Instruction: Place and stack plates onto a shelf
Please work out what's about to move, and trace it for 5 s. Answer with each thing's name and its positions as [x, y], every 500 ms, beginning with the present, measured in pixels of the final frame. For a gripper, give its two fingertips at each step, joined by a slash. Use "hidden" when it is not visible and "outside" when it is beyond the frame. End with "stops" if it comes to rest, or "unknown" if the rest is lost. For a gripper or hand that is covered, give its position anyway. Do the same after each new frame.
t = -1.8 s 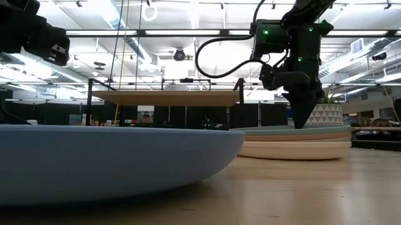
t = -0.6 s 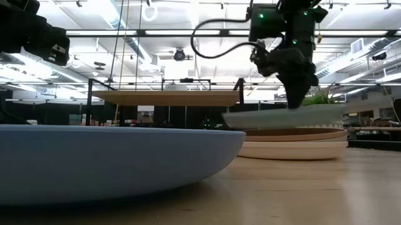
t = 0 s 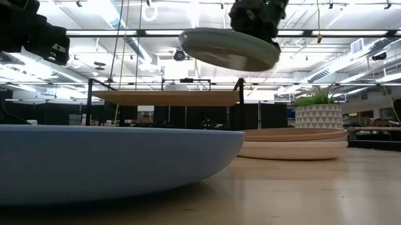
grey-green plate: [229, 49] [216, 60] [202, 71] [199, 77] [203, 81] [204, 84] [203, 86] stops
robot's right gripper: [247, 65]/[247, 66] [221, 62]/[222, 62] [213, 76]/[213, 76] [220, 80]/[220, 81] [222, 82]/[223, 82] [222, 84]/[223, 85] [222, 87]/[223, 87] [223, 84]/[224, 85] [241, 64]/[241, 65] [254, 69]/[254, 70] [272, 92]/[273, 93]

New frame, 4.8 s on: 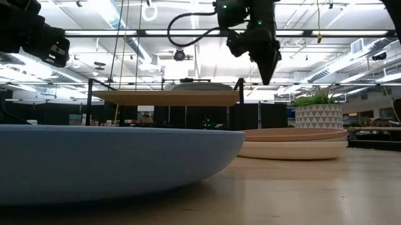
terracotta plate: [288, 136] [288, 136] [288, 136] [288, 136] [288, 136] [289, 136] [294, 132] [300, 128] [299, 125] [279, 105] [241, 72]
beige plate: [288, 142] [288, 142] [288, 142] [288, 142] [288, 142] [289, 142] [297, 142] [305, 142] stops
peach plate: [288, 150] [288, 150] [288, 150] [288, 150] [288, 150] [289, 150] [297, 151] [306, 151] stops
robot's right gripper: [266, 84]/[267, 84] [284, 103]/[285, 104] [293, 116]/[293, 116] [310, 122]/[312, 121] [313, 130]/[316, 129] [313, 130]/[314, 130] [315, 129]/[315, 129] [310, 114]/[310, 114] [308, 111]/[309, 111] [292, 100]/[292, 100] [250, 55]/[250, 55]

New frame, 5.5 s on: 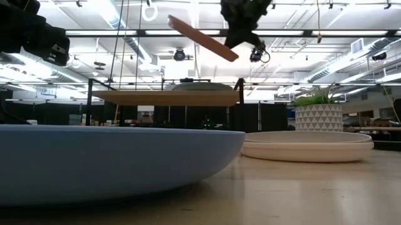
terracotta plate: [203, 39] [195, 46] [202, 69] [205, 76] [208, 83] [207, 83] [206, 83] [206, 83] [203, 84] stops
robot's right gripper: [225, 49]/[225, 50] [213, 54]/[213, 54] [222, 72]/[222, 72] [223, 77]/[224, 78] [226, 72]/[228, 74] [233, 63]/[235, 64] [239, 85]/[240, 85] [235, 84]/[236, 84] [235, 82]/[236, 82] [272, 84]/[273, 84] [303, 110]/[303, 111]

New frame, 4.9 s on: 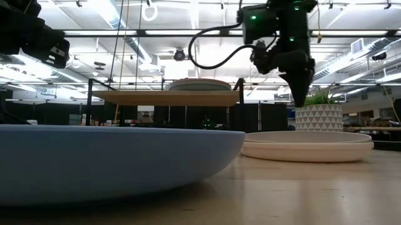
beige plate: [305, 142] [305, 142] [305, 142] [301, 140] [290, 129] [255, 86] [221, 43] [205, 38] [203, 60] [202, 76] [204, 83]
peach plate: [306, 151] [306, 151] [306, 151] [301, 152] [297, 152] stops
robot's left gripper: [62, 34]/[44, 24] [62, 34]/[44, 24] [62, 34]/[44, 25] [62, 34]/[44, 25] [62, 34]/[44, 25] [62, 34]/[44, 25] [62, 34]/[44, 25] [62, 34]/[44, 24] [64, 35]/[47, 26] [64, 35]/[47, 26] [80, 41]/[70, 33]
robot's right gripper: [300, 106]/[300, 106] [306, 125]/[307, 125] [304, 133]/[306, 132] [305, 136]/[305, 136] [297, 125]/[297, 125] [290, 113]/[290, 113] [241, 61]/[241, 62] [222, 45]/[223, 45] [221, 65]/[222, 65] [221, 79]/[222, 79] [226, 56]/[229, 58]

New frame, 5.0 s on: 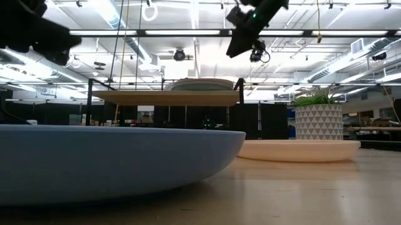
peach plate: [296, 151] [296, 151] [296, 151] [296, 135] [297, 120] [294, 122] [290, 136] [286, 150] [286, 150] [288, 150] [287, 140]
robot's left gripper: [80, 41]/[70, 33] [88, 36]/[81, 28] [89, 38]/[81, 30] [89, 38]/[81, 30] [87, 37]/[78, 29] stops
robot's right gripper: [226, 56]/[229, 58] [238, 70]/[240, 72] [279, 121]/[281, 122] [294, 141]/[296, 141] [294, 138]/[295, 137] [299, 147]/[300, 146] [293, 142]/[294, 141] [288, 136]/[289, 136] [289, 139]/[291, 138] [289, 142]/[290, 142] [287, 139]/[287, 139]

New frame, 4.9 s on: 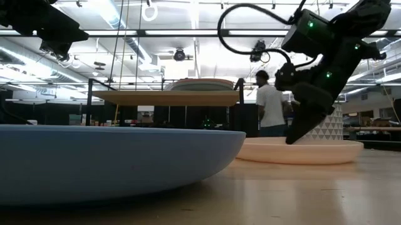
peach plate: [297, 151] [246, 94] [199, 51] [195, 71] [204, 78] stops
robot's left gripper: [87, 35]/[79, 26] [88, 34]/[79, 25] [91, 34]/[84, 26] [85, 32]/[75, 22] [85, 32]/[75, 22] [85, 32]/[75, 22] [80, 17]/[69, 6] [70, 40]/[57, 33] [78, 51]/[68, 44] [93, 66]/[84, 61] [103, 75]/[95, 73]
robot's right gripper: [288, 143]/[289, 143] [249, 88]/[250, 89] [211, 49]/[211, 49] [210, 72]/[211, 72] [219, 76]/[219, 76] [220, 74]/[223, 75] [226, 42]/[228, 44] [224, 53]/[225, 55] [229, 67]/[230, 70] [233, 80]/[234, 82] [234, 82]/[234, 84]

